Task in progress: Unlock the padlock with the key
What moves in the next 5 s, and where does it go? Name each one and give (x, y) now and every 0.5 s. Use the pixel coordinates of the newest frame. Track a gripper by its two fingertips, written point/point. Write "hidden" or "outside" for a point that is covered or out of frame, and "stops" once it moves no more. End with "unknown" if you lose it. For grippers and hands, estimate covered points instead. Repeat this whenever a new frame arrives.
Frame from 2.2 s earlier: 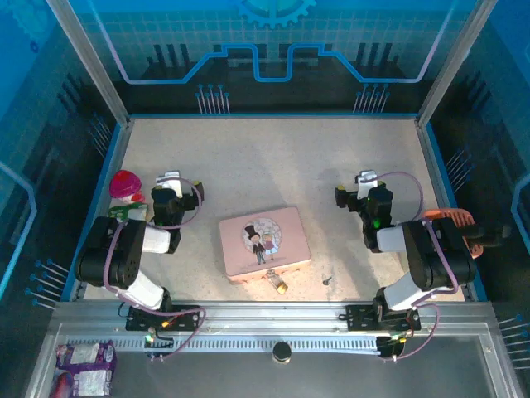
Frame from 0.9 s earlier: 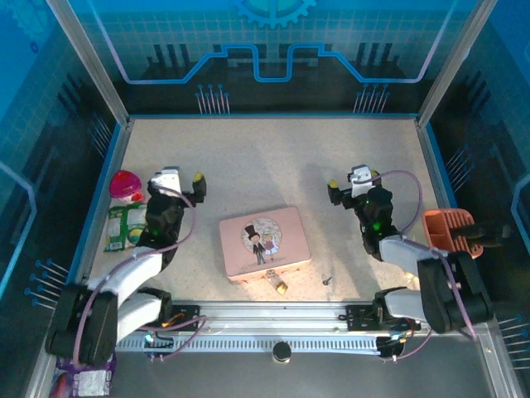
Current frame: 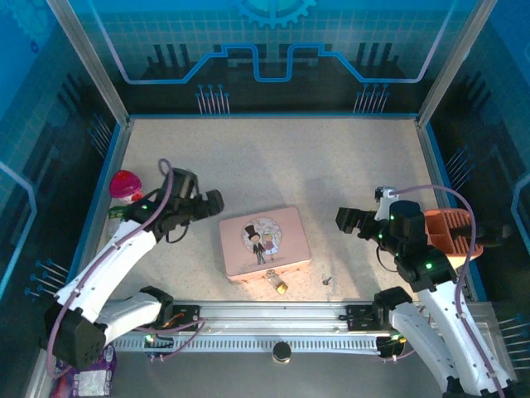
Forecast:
robot's left gripper: (187, 210)/(217, 202) (221, 246)/(252, 258) (229, 256)/(256, 276) (237, 253)/(261, 274) (240, 245)/(268, 264) (231, 234)/(261, 250) (230, 231)/(261, 245) stops
robot's right gripper: (341, 209)/(368, 212) (337, 224)/(365, 228) (339, 224)/(367, 229) (339, 224)/(367, 229) (327, 245)/(353, 248) (327, 273)/(344, 276) (323, 279)/(334, 281) stops

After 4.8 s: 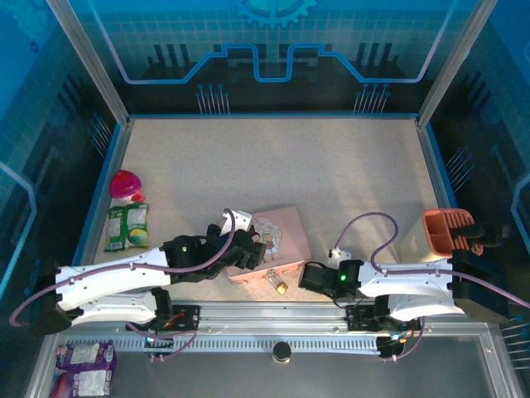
robot's left gripper: (228, 231)/(258, 244) (228, 232)/(259, 244) (228, 231)/(259, 244) (244, 232)/(269, 252) (282, 228)/(292, 255) (293, 226)/(296, 234) (293, 223)/(295, 230) (293, 224)/(293, 225) (290, 209)/(290, 210) (289, 217)/(289, 217) (291, 215)/(291, 215)
robot's right gripper: (327, 280)/(332, 282) (326, 280)/(327, 280) (326, 276)/(327, 276) (326, 250)/(327, 250) (306, 219)/(307, 218) (294, 215)/(294, 215) (290, 215)/(291, 215) (292, 215)/(292, 215) (306, 212)/(315, 214) (298, 222)/(303, 227) (294, 217)/(296, 222)

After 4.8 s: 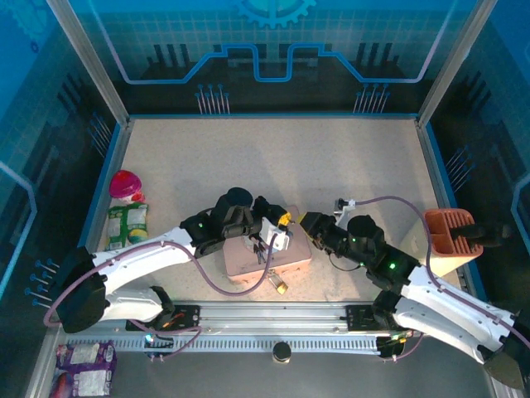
small silver key: (292, 221) (291, 220) hidden (295, 206) (288, 207) (284, 205) hidden hidden hidden (282, 203) (283, 203)
robot's left gripper: (289, 215)/(289, 216) (291, 215)/(291, 216) (292, 209)/(291, 218) (262, 171)/(274, 183) (268, 192)/(278, 194) (278, 200)/(284, 200) (283, 201)/(286, 201) (286, 203)/(287, 203) (280, 203)/(280, 203) stops
robot's right gripper: (298, 218)/(301, 223) (293, 216)/(294, 220) (296, 218)/(296, 218) (301, 205)/(302, 205) (290, 207)/(291, 207) (288, 205)/(288, 205) (288, 206)/(289, 206) (291, 204)/(291, 204) (288, 206)/(294, 205) (283, 208)/(287, 207) (284, 208)/(284, 208)

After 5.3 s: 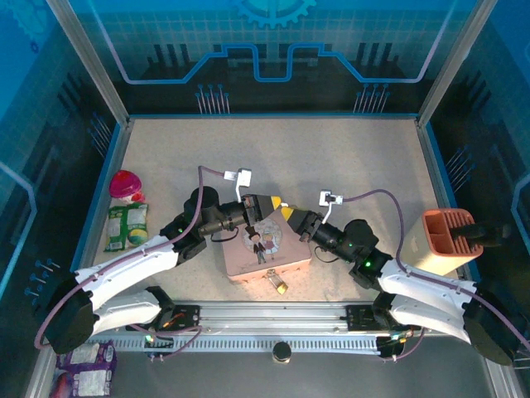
pink tin box: (265, 244) (265, 244) (265, 244) (265, 244) (265, 244) (259, 230) (255, 218) (250, 206) (247, 197) stops
brass padlock: (279, 284) (279, 284) (279, 284) (279, 284) (279, 284) (272, 269) hidden hidden hidden hidden hidden
small silver key: (283, 204) (292, 206) (311, 211) (321, 212) (324, 213) (322, 216) (319, 217) (317, 219) (315, 221) (313, 223) (312, 226)
robot's left gripper: (280, 200)/(280, 200) (264, 200)/(273, 201) (250, 240)/(266, 252) (246, 257)/(260, 274) (249, 256)/(263, 276) (246, 239)/(260, 255) (240, 213)/(256, 226) (247, 221)/(267, 229) (257, 236)/(278, 236) (259, 236)/(277, 234) (259, 232)/(273, 230)
robot's right gripper: (284, 209)/(285, 209) (295, 208)/(295, 208) (314, 219)/(315, 219) (326, 219)/(327, 219) (327, 219)/(328, 219) (324, 221)/(325, 221) (323, 221)/(323, 222) (319, 224)/(320, 224) (317, 226)/(318, 226) (317, 227)/(317, 227) (315, 231)/(315, 231)

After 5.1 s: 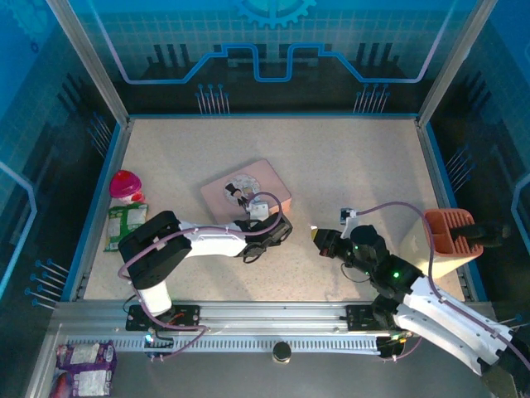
small silver key: (312, 226) (307, 230) (304, 234) (298, 239) (286, 247) (277, 252) (272, 253) (266, 256) (265, 254) stops
robot's right gripper: (314, 232)/(314, 232) (311, 234)/(311, 234) (306, 240)/(306, 240) (303, 243)/(303, 244) (290, 255)/(291, 255) (277, 257)/(277, 258) (273, 257)/(274, 257) (267, 262)/(267, 262) (266, 259)/(266, 259) (271, 259)/(271, 260) (270, 258)/(270, 259)

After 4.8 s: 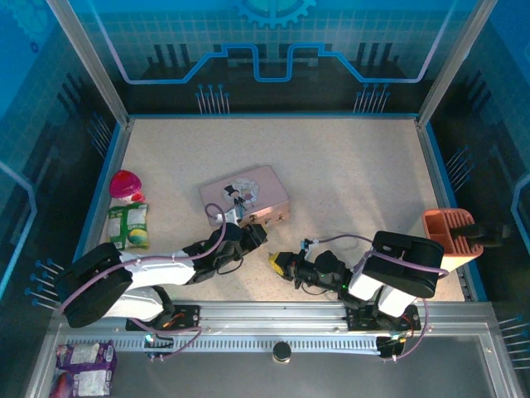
pink tin box: (245, 201) (248, 205) (248, 205) (248, 204) (248, 203) (249, 204) (249, 205) (253, 205) (256, 204) (259, 203) (260, 204)
robot's left gripper: (263, 230)/(265, 229) (263, 237)/(265, 236) (263, 237)/(265, 236) (263, 236)/(265, 235) (264, 235)/(266, 234) (263, 241)/(265, 240) (263, 239)/(265, 238) (266, 237)/(268, 237) stops
robot's right gripper: (271, 259)/(271, 259) (268, 258)/(268, 258) (268, 261)/(268, 261) (267, 263)/(267, 263) (267, 263)/(267, 263) (267, 263)/(267, 264) (266, 266)/(266, 266) (266, 266)/(266, 266) (266, 267)/(266, 268) stops

